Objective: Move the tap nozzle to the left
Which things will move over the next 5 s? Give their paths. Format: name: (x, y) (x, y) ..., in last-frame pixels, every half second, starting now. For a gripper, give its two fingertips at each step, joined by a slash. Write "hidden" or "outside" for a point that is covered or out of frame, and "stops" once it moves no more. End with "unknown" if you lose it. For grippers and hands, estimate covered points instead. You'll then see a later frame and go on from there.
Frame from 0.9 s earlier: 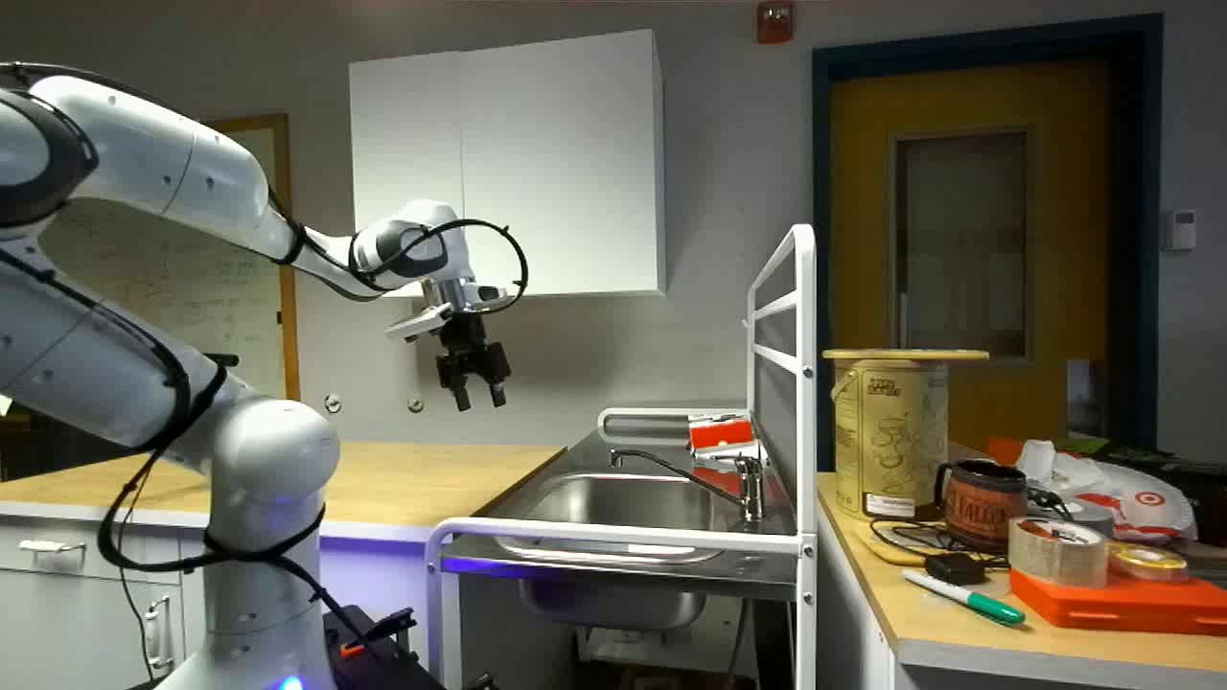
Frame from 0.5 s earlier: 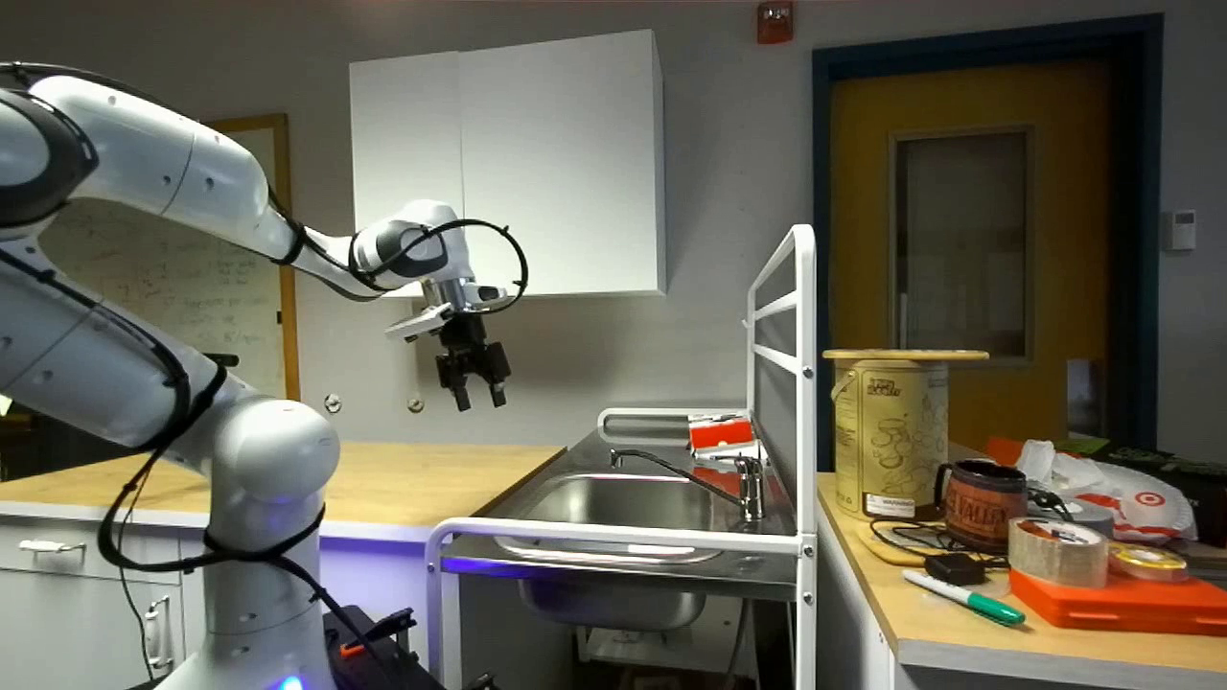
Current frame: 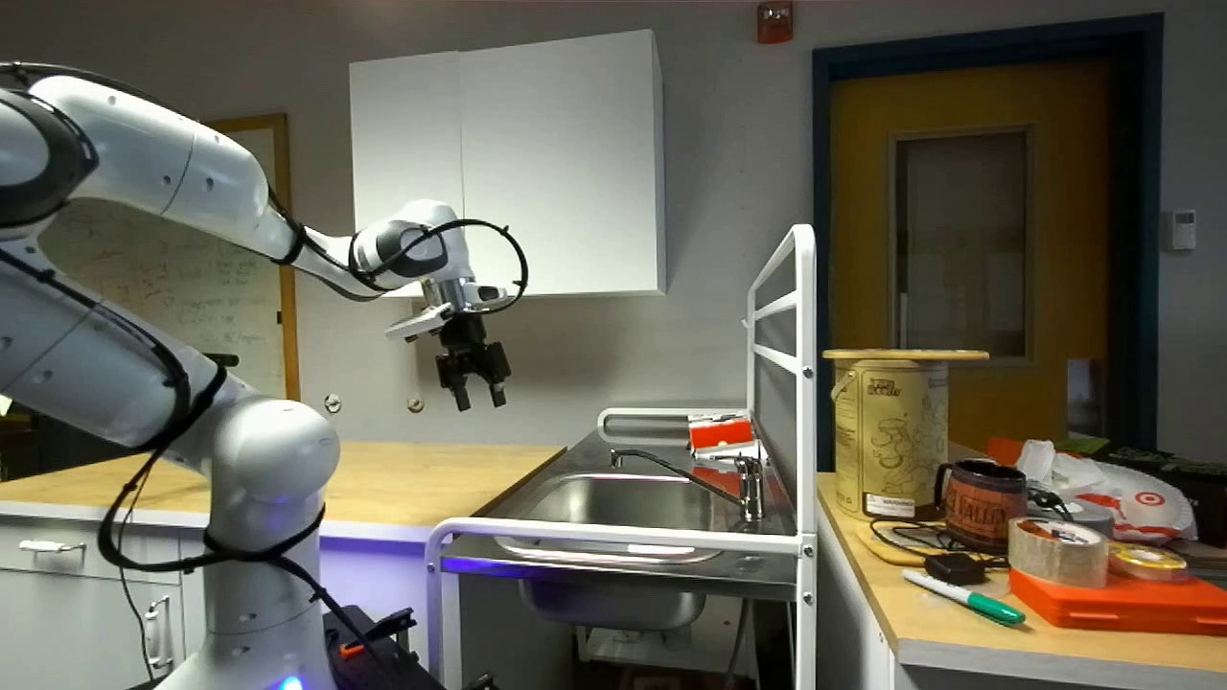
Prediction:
gripper: (500, 404)/(466, 408) (502, 407)/(468, 410) (517, 409)/(487, 410) (542, 410)/(520, 408) (580, 415)/(569, 406) (617, 419)/(608, 408) (639, 450)/(631, 438) (642, 479)/(636, 468) stops

